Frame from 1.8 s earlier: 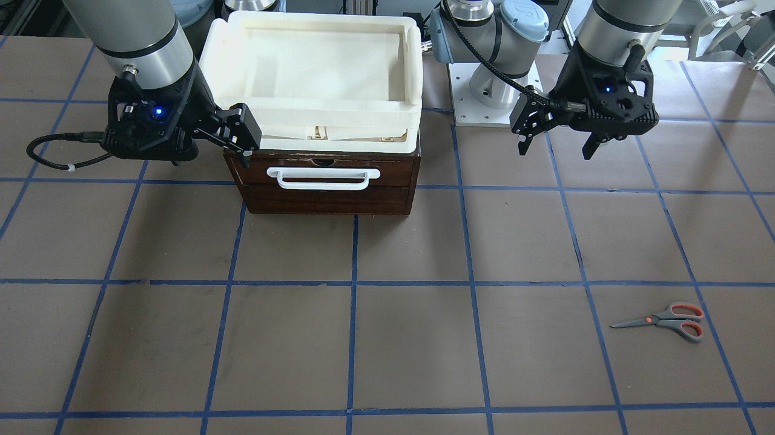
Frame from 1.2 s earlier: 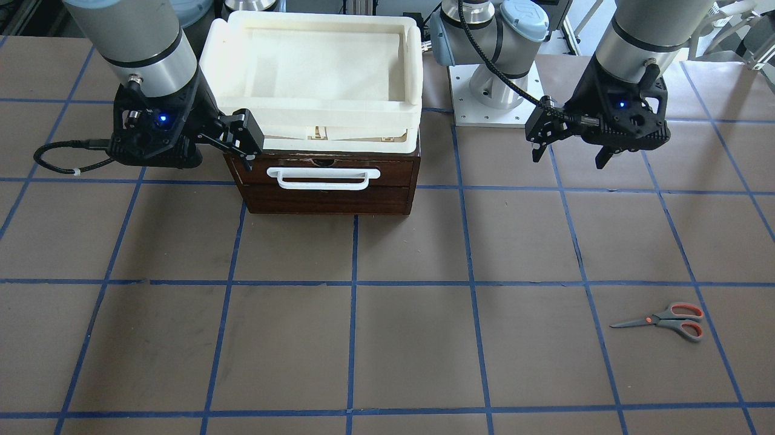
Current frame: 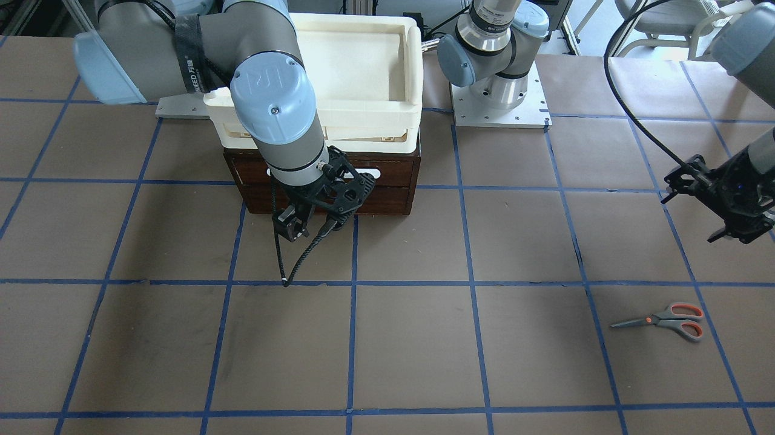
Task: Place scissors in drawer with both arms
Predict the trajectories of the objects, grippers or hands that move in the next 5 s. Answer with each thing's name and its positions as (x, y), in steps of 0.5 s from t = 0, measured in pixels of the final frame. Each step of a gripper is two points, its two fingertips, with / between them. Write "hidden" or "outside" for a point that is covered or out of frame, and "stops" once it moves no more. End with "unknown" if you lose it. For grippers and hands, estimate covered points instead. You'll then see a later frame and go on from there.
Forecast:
scissors with orange-grey handles: (666, 321) (666, 321) (666, 321) (666, 321) (666, 321) (666, 321) (666, 321) (666, 321) (669, 322) (675, 319) (675, 309)
wooden drawer with white handle: (325, 172) (325, 172) (325, 172) (325, 172) (325, 172) (324, 176) (322, 182) (321, 187) (319, 201) (318, 208) (318, 209)
robot's left gripper: (705, 237)/(662, 203) (715, 284)/(685, 244) (707, 312)/(687, 271) (699, 322)/(685, 284) (685, 336)/(667, 297) (673, 342)/(654, 303) (665, 344)/(650, 308) (661, 335)/(653, 316) (661, 331)/(656, 318) (668, 329)/(662, 315) (673, 319)/(668, 305)
robot's right gripper: (336, 192)/(305, 230) (324, 190)/(316, 236) (317, 187)/(316, 233) (315, 178)/(316, 223) (314, 181)/(315, 226) (316, 183)/(316, 228) (320, 200)/(318, 245) (319, 226)/(315, 272) (308, 252)/(301, 298) (308, 265)/(300, 312) (307, 269)/(300, 317)

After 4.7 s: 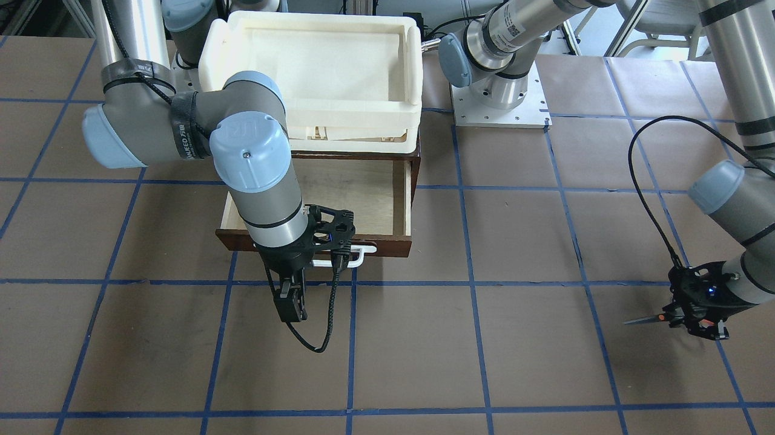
scissors with orange-grey handles: (678, 317) (673, 303) (667, 289) (661, 275) (630, 254) (597, 246) (563, 241) (538, 236) (518, 231) (504, 225) (489, 219)
robot's left gripper: (670, 325)/(664, 311) (675, 314)/(669, 300) (675, 303)/(669, 289) (655, 283)/(648, 268) (628, 261)/(619, 246) (593, 251)/(584, 236) (558, 247)/(550, 232) (540, 244)/(532, 229) (518, 239)/(509, 223) (507, 234)/(498, 219) (488, 228)/(480, 213)
robot's right gripper: (308, 268)/(301, 315) (306, 268)/(298, 317) (300, 266)/(294, 318) (298, 261)/(295, 311) (296, 257)/(296, 306) (298, 256)/(298, 305) (298, 251)/(297, 300) (299, 261)/(299, 311) (301, 264)/(300, 314) (279, 253)/(271, 306) (225, 204)/(186, 252)

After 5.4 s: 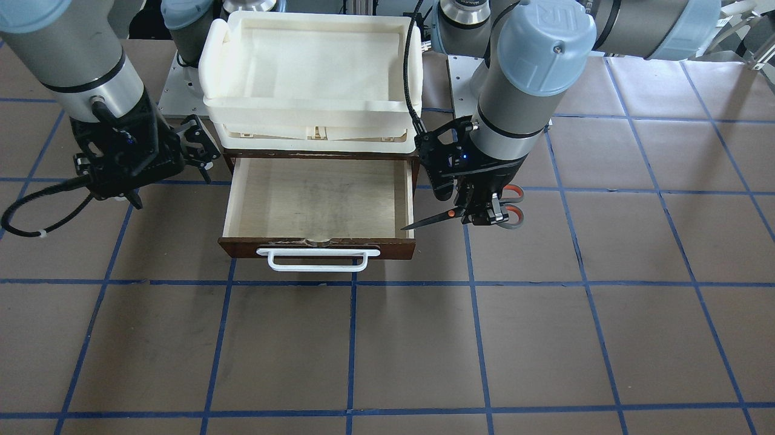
scissors with orange-grey handles: (471, 210) (422, 196) (380, 189) (355, 195) (340, 199) (341, 203) (342, 206) (342, 208) stops
robot's left gripper: (465, 220)/(458, 205) (415, 207)/(410, 193) (368, 197)/(364, 183) (339, 203)/(336, 189) (336, 206)/(333, 192) (334, 211)/(332, 197) (336, 214)/(334, 200) (338, 213)/(336, 200) (335, 219)/(332, 192) (333, 214)/(327, 171) (379, 181)/(356, 139)
robot's right gripper: (206, 180)/(143, 203) (197, 153)/(132, 162) (191, 145)/(126, 147) stops

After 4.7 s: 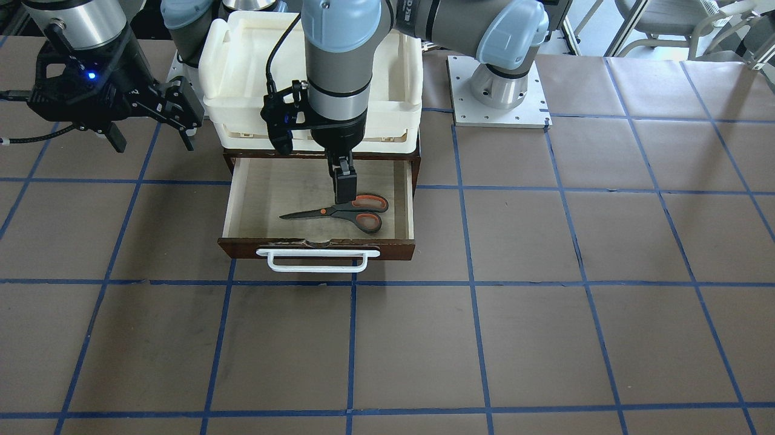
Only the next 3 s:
robot's left gripper: (341, 201)/(331, 158) (429, 173)/(392, 135) (510, 156)/(453, 136) (534, 139)/(474, 129) (553, 132)/(494, 127) (563, 128)/(503, 125) (567, 129)/(508, 126)

